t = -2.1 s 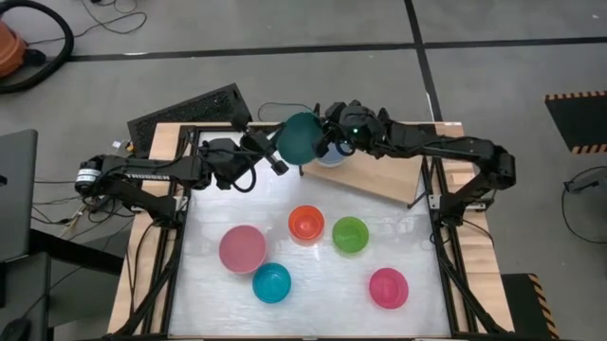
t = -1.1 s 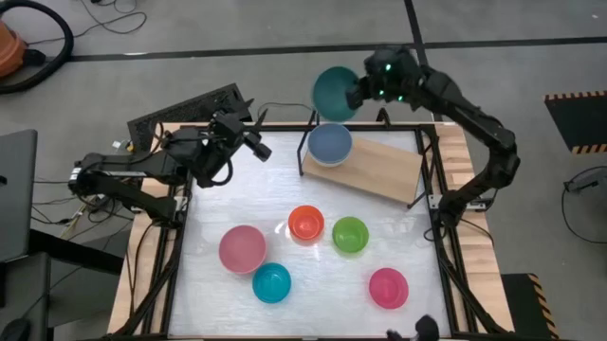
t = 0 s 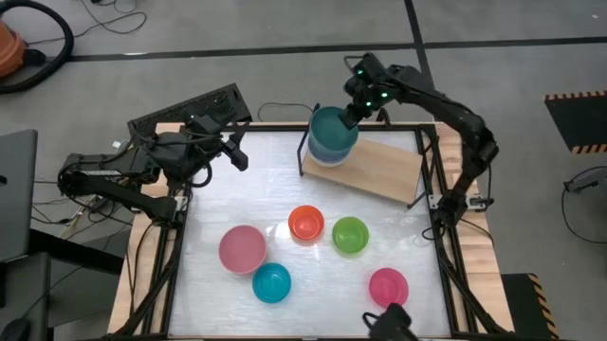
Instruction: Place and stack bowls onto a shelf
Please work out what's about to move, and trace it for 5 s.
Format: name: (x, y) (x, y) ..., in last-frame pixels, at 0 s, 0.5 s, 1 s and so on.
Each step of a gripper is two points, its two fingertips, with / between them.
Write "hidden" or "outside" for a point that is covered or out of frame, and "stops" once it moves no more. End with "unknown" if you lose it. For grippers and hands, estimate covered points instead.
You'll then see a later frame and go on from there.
large dark teal bowl: (334, 130) (335, 133) (336, 136) (337, 138) (337, 138) (335, 141) stops
robot's left gripper: (238, 112)/(248, 121) (236, 114)/(247, 123) (237, 115)/(247, 124) (237, 116)/(247, 125) (237, 116)/(247, 125) (237, 116)/(247, 125) (239, 119)/(249, 129) (233, 186)/(238, 196) (234, 217)/(239, 226) (234, 223)/(238, 232) (233, 231)/(235, 234)
robot's right gripper: (344, 119)/(345, 118) (351, 128)/(352, 127) (347, 128)/(348, 127) (348, 127)/(349, 127) (346, 130)/(347, 129) (346, 131)/(349, 130) (343, 125)/(349, 122) (357, 109)/(363, 105) (358, 114)/(364, 111) stops

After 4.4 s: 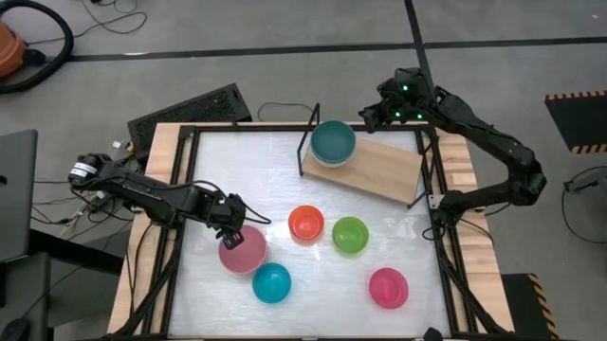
large light pink bowl: (243, 249) (243, 249) (243, 246) (252, 229) (266, 202) (277, 170) (281, 139) (290, 124) (298, 111) stops
robot's left gripper: (234, 221)/(238, 230) (232, 229)/(235, 236) (235, 231)/(235, 231) (243, 219)/(243, 219) (255, 193)/(255, 193) (262, 151)/(262, 151) (259, 121)/(259, 121) (266, 111)/(266, 111) (275, 101)/(275, 101) (277, 94)/(277, 94) (278, 95)/(278, 95)
robot's right gripper: (358, 114)/(363, 111) (358, 115)/(364, 112) (359, 117)/(365, 114) (359, 117)/(365, 114) (359, 117)/(365, 114) (359, 117)/(365, 114) (357, 116)/(363, 113) (346, 108)/(351, 102) (339, 111)/(345, 104) (331, 114)/(337, 106) (322, 118)/(329, 110)

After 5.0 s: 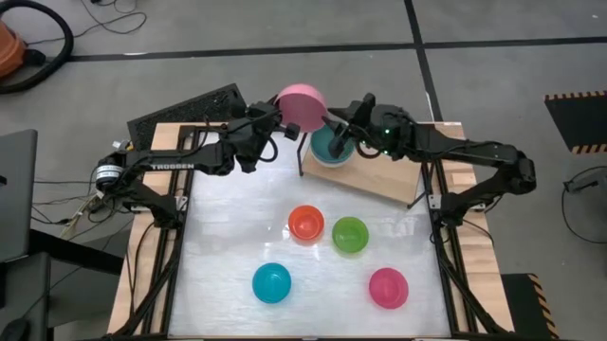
large light pink bowl: (301, 108) (303, 109) (306, 107) (308, 111) (309, 118) (308, 125) (307, 130) (304, 135) (304, 136) (310, 135) (312, 134)
robot's left gripper: (278, 95)/(278, 95) (280, 96)/(280, 96) (281, 97)/(281, 97) (286, 100)/(288, 101) (288, 101)/(298, 107) (285, 100)/(296, 108) (290, 112)/(302, 125) (279, 118)/(295, 133) (289, 128)/(303, 143) (290, 132)/(303, 145) (293, 131)/(305, 141)
robot's right gripper: (322, 118)/(329, 110) (323, 111)/(333, 101) (327, 108)/(331, 104) (328, 107)/(331, 104) (327, 109)/(329, 108) (328, 111)/(330, 109) (328, 112)/(330, 111) (328, 112)/(330, 110) stops

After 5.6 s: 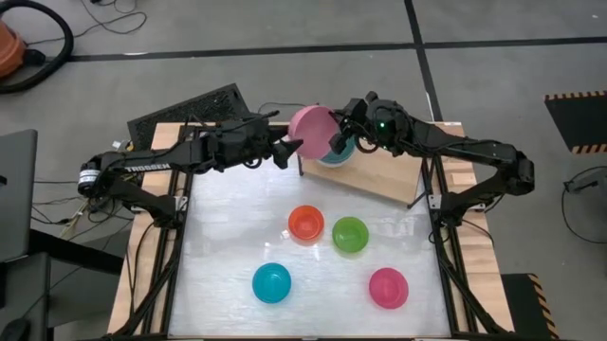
large light pink bowl: (314, 132) (321, 130) (333, 125) (333, 131) (333, 138) stops
robot's left gripper: (291, 134)/(303, 144) (276, 132)/(289, 144) (272, 136)/(285, 148) (271, 137)/(285, 149) (270, 138)/(284, 150) (270, 139)/(283, 150) (270, 139)/(284, 151) (275, 167)/(284, 183) (290, 192)/(297, 210) (294, 203)/(300, 220) (292, 210)/(294, 214)
robot's right gripper: (333, 109)/(335, 107) (338, 109)/(340, 108) (352, 113)/(354, 113) (350, 119)/(352, 119) (349, 129)/(350, 128) (348, 131)/(353, 129) (333, 119)/(340, 113) (354, 159)/(358, 151) (390, 161)/(397, 153) (402, 174)/(409, 167) (396, 179)/(403, 172)

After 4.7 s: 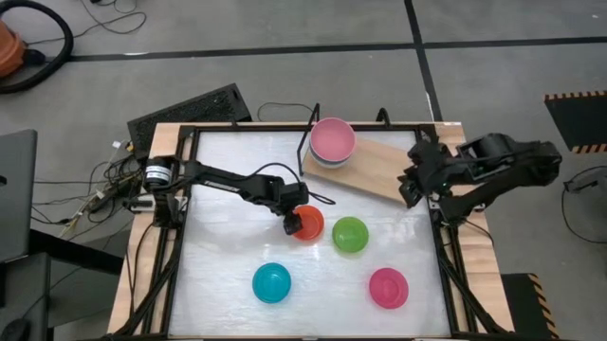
small orange bowl: (306, 223) (300, 223) (309, 187) (321, 140) (327, 137) (333, 141) (336, 142) (339, 143) (360, 134) (382, 133) (379, 153)
robot's left gripper: (291, 206)/(297, 220) (293, 211)/(294, 211) (300, 173)/(300, 173) (307, 124)/(307, 124) (313, 121)/(313, 121) (320, 124)/(320, 124) (322, 125)/(323, 126) (322, 124)/(329, 134) (292, 107)/(305, 123) (260, 105)/(273, 120) (260, 113)/(272, 128)
robot's right gripper: (399, 179)/(406, 172) (393, 180)/(400, 173) (384, 169)/(391, 163) (350, 154)/(358, 144) (345, 143)/(354, 134) (344, 139)/(352, 131) (348, 134)/(349, 133) (345, 141)/(346, 139) (368, 120)/(370, 119) (399, 123)/(400, 122) (387, 150)/(388, 150)

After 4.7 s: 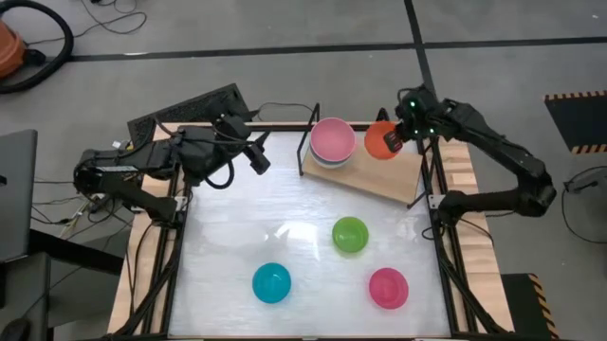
small orange bowl: (383, 140) (377, 161) (382, 165) (387, 164) stops
robot's left gripper: (260, 109)/(272, 124) (260, 113)/(272, 128) (260, 114)/(272, 128) (260, 114)/(272, 128) (260, 115)/(272, 129) (260, 115)/(272, 130) (260, 115)/(272, 130) (260, 117)/(272, 132) (261, 122)/(272, 137) stops
robot's right gripper: (393, 132)/(394, 131) (385, 154)/(386, 154) (392, 160)/(393, 159) (396, 160)/(400, 158) (395, 154)/(403, 151) (391, 133)/(399, 128) (366, 183)/(370, 177) (362, 213)/(368, 204) (354, 224)/(361, 216) (358, 223)/(365, 215) (361, 226)/(364, 223)

